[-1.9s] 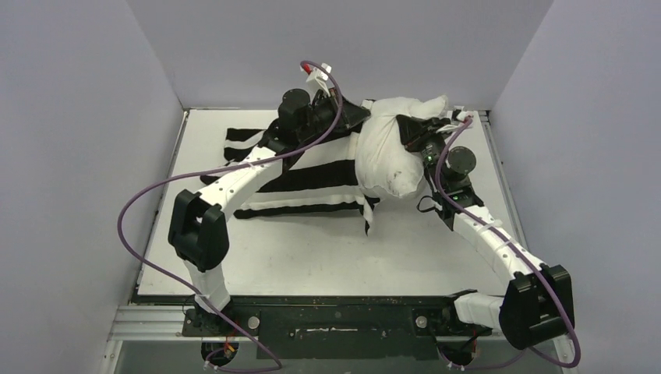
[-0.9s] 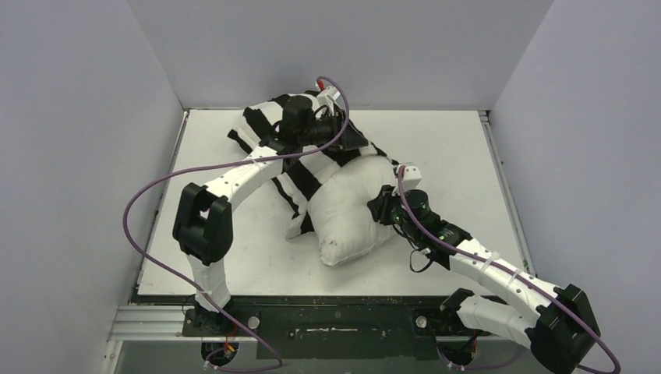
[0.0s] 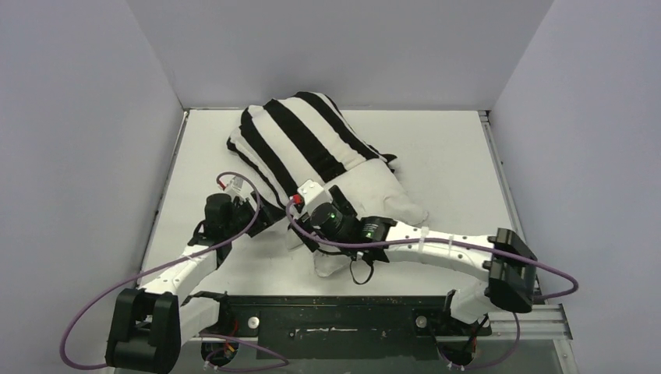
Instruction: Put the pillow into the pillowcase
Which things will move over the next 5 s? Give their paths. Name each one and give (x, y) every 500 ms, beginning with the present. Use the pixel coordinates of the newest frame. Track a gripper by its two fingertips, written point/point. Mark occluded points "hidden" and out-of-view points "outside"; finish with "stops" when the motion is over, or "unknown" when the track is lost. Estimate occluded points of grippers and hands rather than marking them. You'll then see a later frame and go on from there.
white pillow: (333, 184) (331, 175) (333, 174) (331, 173) (322, 169) (307, 160) (273, 153) (249, 151) (248, 146) (271, 159) (291, 171)
black and white striped pillowcase: (299, 148) (301, 144) (301, 144) (299, 143) (293, 137) (278, 132) (232, 140) (206, 146) (208, 140) (226, 153) (239, 164)
robot's left gripper: (273, 220)/(286, 212) (284, 223)/(296, 214) (294, 225)/(307, 217) (306, 208)/(308, 208) (299, 200)/(301, 200) (284, 203)/(286, 203) (275, 216)/(276, 216) (280, 218)/(282, 218) (299, 228)/(301, 228) (261, 149)/(280, 148) (291, 141)/(311, 146)
robot's right gripper: (308, 230)/(334, 207) (325, 208)/(328, 207) (323, 204)/(327, 202) (317, 210)/(335, 201) (308, 212)/(330, 196) (291, 176)/(295, 174) (275, 153)/(279, 153) (257, 142)/(260, 142) (262, 148)/(265, 149) (298, 176)/(302, 174) (309, 193)/(312, 191)

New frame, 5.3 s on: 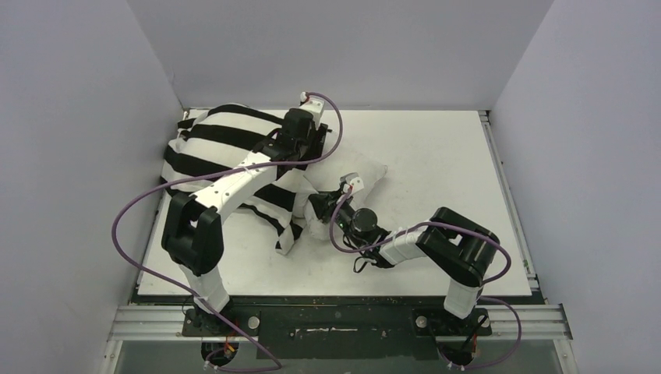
white pillow: (293, 173) (297, 184) (334, 201) (321, 190) (313, 172) (307, 158) (319, 180) (329, 203) (330, 203) (324, 180) (315, 150)
black and white striped pillowcase: (242, 165) (242, 167) (266, 178) (274, 161) (276, 140) (273, 122) (265, 156) (261, 186) (262, 184) (257, 180) (245, 178)
robot's left gripper: (301, 143)/(318, 148) (320, 138)/(322, 139) (353, 152)/(355, 153) (375, 169)/(377, 169) (379, 166)/(381, 166) (384, 163)/(386, 163) (363, 152)/(365, 152) (352, 130)/(371, 139) (386, 188)/(406, 210) (379, 175)/(381, 177) (323, 94)/(325, 95)
robot's right gripper: (309, 193)/(312, 191) (342, 174)/(367, 166) (372, 195)/(387, 200) (363, 180)/(365, 182) (360, 171)/(361, 173) (359, 160)/(360, 162) (364, 170)/(368, 172) (385, 171)/(410, 175) (444, 177)/(471, 193) (445, 180)/(472, 195) (379, 174)/(404, 180)

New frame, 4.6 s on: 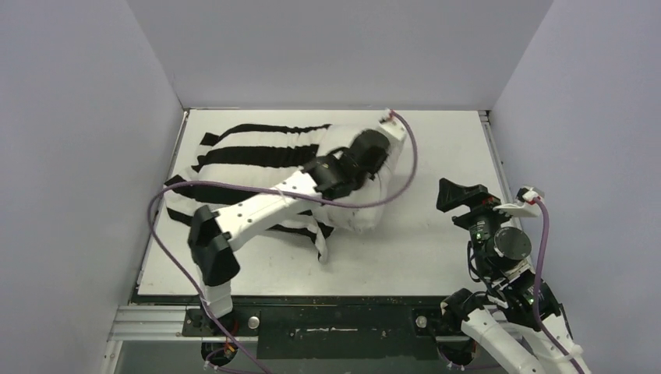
white pillow: (322, 174) (313, 143) (315, 144) (319, 105) (322, 92) (335, 108) (350, 128) (356, 119) (356, 176) (356, 180) (342, 174)
black and white striped pillowcase: (255, 179) (242, 178) (243, 179) (274, 171) (345, 124) (367, 112) (383, 104) (397, 94) (426, 179) (431, 183) (411, 173)
robot's left gripper: (368, 153)/(370, 154) (328, 99)/(330, 100) (329, 104)/(331, 105) (309, 80)/(312, 81) (296, 74)/(299, 74) (309, 119)/(311, 118) (301, 152)/(303, 151) (307, 138)/(308, 137) (311, 178)/(313, 176) (314, 178)/(315, 177) (295, 173)/(296, 172)
robot's right gripper: (441, 178)/(468, 192) (366, 169)/(387, 175) (325, 151)/(336, 158) (347, 69)/(348, 69) (326, 43)/(327, 43) (290, 68)/(291, 68) (269, 110)/(271, 110) (271, 124)/(274, 124) (314, 136)/(334, 134) (364, 181)/(394, 178) (335, 183)/(337, 182)

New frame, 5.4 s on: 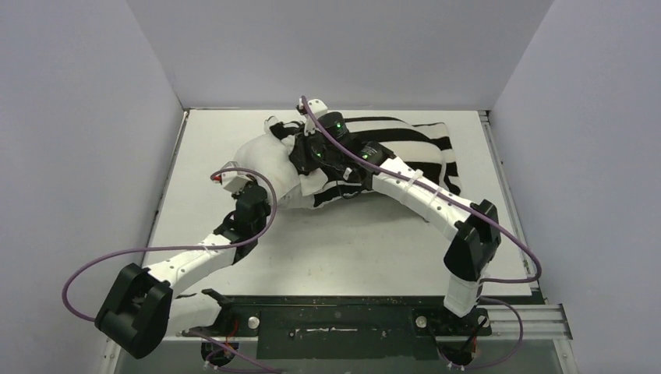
white pillow: (318, 165) (322, 154) (343, 172) (336, 187) (331, 168) (349, 163) (350, 162) (351, 160) (348, 166) (350, 169) (346, 163)
black and white striped pillowcase: (376, 159) (360, 132) (387, 179) (362, 202) (385, 163) (403, 157) (400, 158) (398, 158) (398, 163) (404, 160) (399, 155)
robot's left gripper: (269, 180)/(271, 178) (270, 187)/(272, 185) (280, 172)/(281, 171) (275, 174)/(276, 173) (273, 189)/(279, 184) (278, 170)/(297, 175) (302, 177)/(319, 193) (321, 180)/(323, 180) (318, 189)/(320, 189) (327, 196)/(333, 196) (318, 163)/(332, 176)
robot's right gripper: (287, 160)/(290, 159) (269, 161)/(272, 160) (270, 158)/(272, 158) (267, 144)/(268, 144) (294, 133)/(296, 132) (329, 133)/(331, 132) (328, 141)/(330, 140) (299, 168)/(301, 167) (321, 174)/(323, 173) (339, 168)/(341, 167) (348, 177)/(350, 175)

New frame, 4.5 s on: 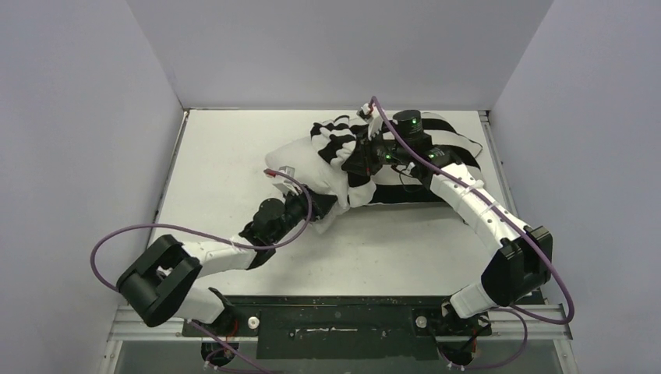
white pillow: (350, 169) (345, 163) (341, 156) (336, 149) (331, 147) (328, 149) (325, 160) (329, 167) (334, 167) (387, 169) (343, 200)
black and white striped pillowcase: (405, 160) (398, 155) (391, 149) (384, 144) (382, 146) (376, 127) (367, 117) (370, 121) (374, 120) (392, 82) (375, 143)
robot's left gripper: (329, 195)/(336, 196) (321, 163)/(334, 178) (346, 162)/(347, 164) (314, 117)/(315, 117) (304, 118)/(306, 118) (303, 125)/(304, 125) (311, 138)/(313, 138) (323, 142)/(324, 142) (327, 146)/(328, 145) (345, 128)/(346, 127) (316, 173)/(317, 172)
robot's right gripper: (342, 167)/(344, 166) (348, 178)/(349, 176) (345, 172)/(346, 171) (364, 155)/(383, 139) (323, 194)/(347, 182) (373, 167)/(396, 172) (374, 114)/(390, 117) (378, 149)/(394, 159) (361, 160)/(363, 162) (400, 84)/(403, 85) (345, 153)/(376, 146)

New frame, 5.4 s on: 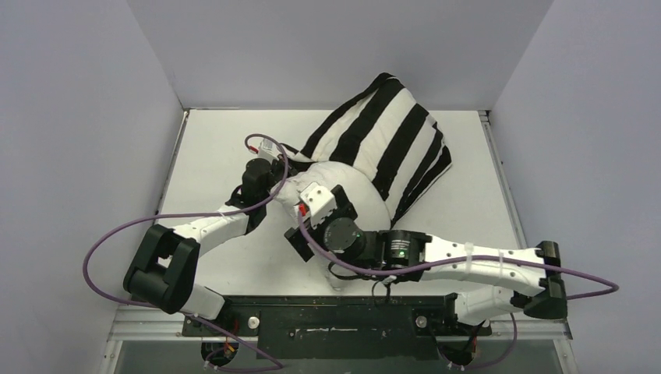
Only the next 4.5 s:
white pillow: (347, 200) (356, 189) (366, 178) (370, 176) (368, 181) (368, 182) (367, 183) (359, 183) (347, 167) (334, 162)
black and white striped pillowcase: (382, 143) (385, 135) (388, 127) (390, 122) (385, 124) (384, 124) (384, 124) (380, 127) (378, 130) (370, 130)
robot's left gripper: (320, 171)/(321, 170) (314, 171)/(315, 170) (306, 176)/(308, 176) (297, 189)/(298, 188) (302, 184)/(309, 182) (302, 183)/(315, 181) (307, 179)/(309, 179) (306, 167)/(308, 167) (292, 168)/(293, 167) (268, 158)/(269, 157)
robot's right gripper: (294, 230)/(325, 202) (360, 155)/(364, 154) (357, 154)/(361, 152) (345, 168)/(348, 165) (335, 177)/(337, 175) (334, 176)/(337, 174) (334, 179)/(340, 175) (314, 184)/(342, 166) (312, 145)/(317, 143) (300, 145)/(305, 142)

